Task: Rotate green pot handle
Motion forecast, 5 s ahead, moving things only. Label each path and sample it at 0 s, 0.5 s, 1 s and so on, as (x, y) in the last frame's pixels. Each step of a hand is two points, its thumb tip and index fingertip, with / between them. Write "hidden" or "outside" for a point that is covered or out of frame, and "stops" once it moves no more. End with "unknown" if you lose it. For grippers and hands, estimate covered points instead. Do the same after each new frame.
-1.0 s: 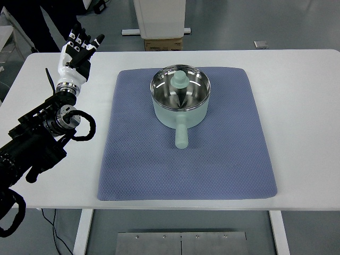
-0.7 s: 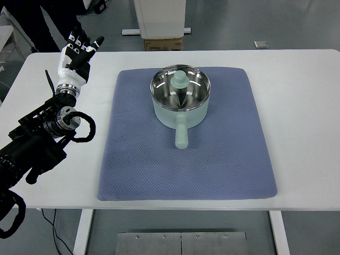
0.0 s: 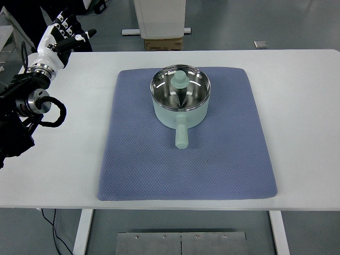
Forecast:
white and black robot hand: (95, 31)/(67, 9) (111, 37)/(89, 0) (134, 65)/(152, 1) (143, 99)/(190, 54) (154, 117)/(211, 88) (156, 139)/(212, 126) (149, 153)/(203, 150) (147, 159)/(199, 160) (143, 154)/(194, 155) (140, 149)/(190, 152) (136, 145)/(184, 151)

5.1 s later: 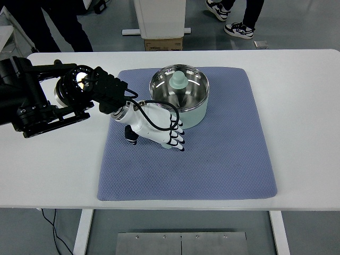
green pot with glass lid: (178, 99) (178, 99) (174, 98) (170, 96) (165, 95) (162, 93) (160, 92) stops
white and black robot hand: (135, 144)/(183, 150) (133, 140)/(181, 147) (124, 138)/(172, 146) (112, 134)/(160, 142) (98, 131)/(145, 137) (83, 128)/(131, 131) (74, 124)/(122, 125) (83, 118)/(131, 114) (84, 89)/(128, 60) (101, 54)/(121, 7) (103, 15)/(83, 0)

